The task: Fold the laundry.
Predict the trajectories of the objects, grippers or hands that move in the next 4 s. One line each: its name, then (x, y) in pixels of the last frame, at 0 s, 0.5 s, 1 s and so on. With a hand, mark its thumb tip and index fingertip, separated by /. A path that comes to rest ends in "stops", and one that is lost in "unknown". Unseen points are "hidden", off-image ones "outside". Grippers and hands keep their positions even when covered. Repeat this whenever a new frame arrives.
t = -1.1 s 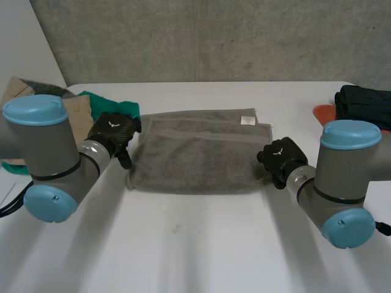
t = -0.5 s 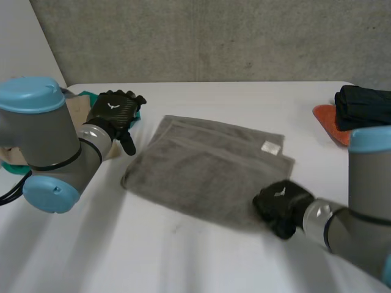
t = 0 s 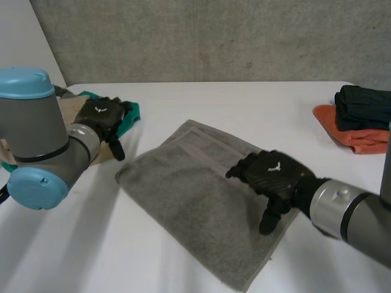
grey towel: (214, 197) (214, 197) (219, 197) (227, 182) (235, 165) (246, 142) (221, 63) (203, 116) (200, 146)
left robot hand: (120, 158)/(131, 107) (129, 178)/(133, 164) (150, 173)/(158, 159) (149, 162)/(164, 130) (156, 152)/(175, 112) (198, 153)/(202, 140) outside (123, 133)/(128, 116) (105, 172)/(112, 146)
right robot hand: (265, 231)/(227, 176) (269, 225)/(238, 175) (236, 160)/(197, 117) (229, 118)/(197, 86) (229, 75)/(207, 53) (265, 29)/(253, 12) outside (286, 139)/(274, 114) (285, 178)/(271, 154)

